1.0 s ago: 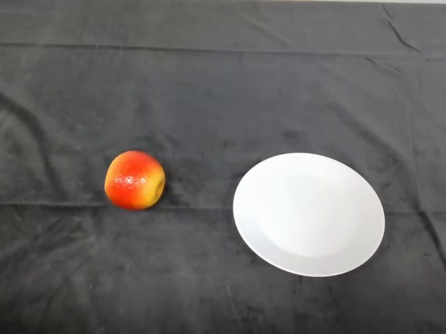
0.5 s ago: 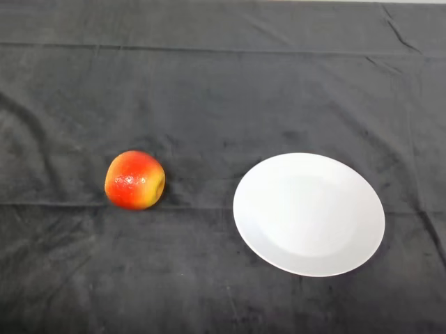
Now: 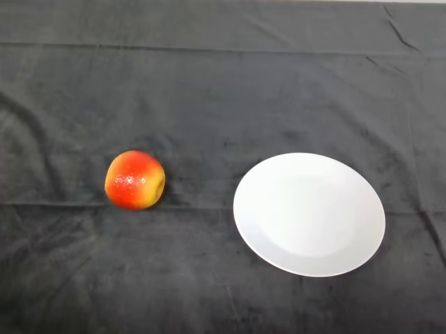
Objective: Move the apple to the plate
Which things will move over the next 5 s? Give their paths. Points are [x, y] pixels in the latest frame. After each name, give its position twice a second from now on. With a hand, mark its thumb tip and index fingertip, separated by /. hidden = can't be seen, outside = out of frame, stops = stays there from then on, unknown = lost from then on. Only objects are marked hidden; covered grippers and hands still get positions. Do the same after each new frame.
red-yellow apple: [135, 180] [135, 180] [135, 180] [135, 180] [135, 180] [156, 193] [158, 194] [185, 189] [234, 152] [298, 184] [308, 219]
black robot hand: outside outside [70, 182]/[0, 90] [130, 207]/[43, 100] [159, 231]/[104, 104] [172, 227]/[170, 157] [174, 228]/[173, 159] [200, 223]/[201, 152] [244, 191]/[254, 111] [299, 227]/[328, 147] [302, 259]/[343, 188]

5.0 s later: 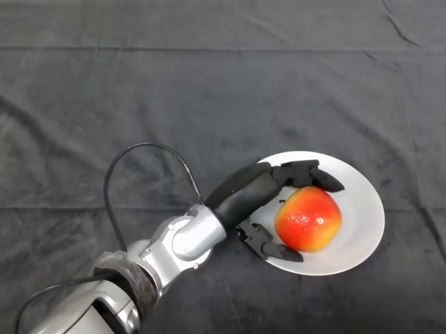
red-yellow apple: [308, 219] [319, 199] [323, 199] [314, 216] [307, 219] [315, 202] [304, 221] [311, 208] [321, 217] [321, 214] [309, 216]
black robot hand: [302, 259]/[343, 188] [292, 251]/[321, 136] [240, 234]/[266, 106] [178, 242]/[183, 103] [124, 224]/[88, 92] [86, 209]/[6, 87] [27, 197]/[0, 94] outside outside outside outside

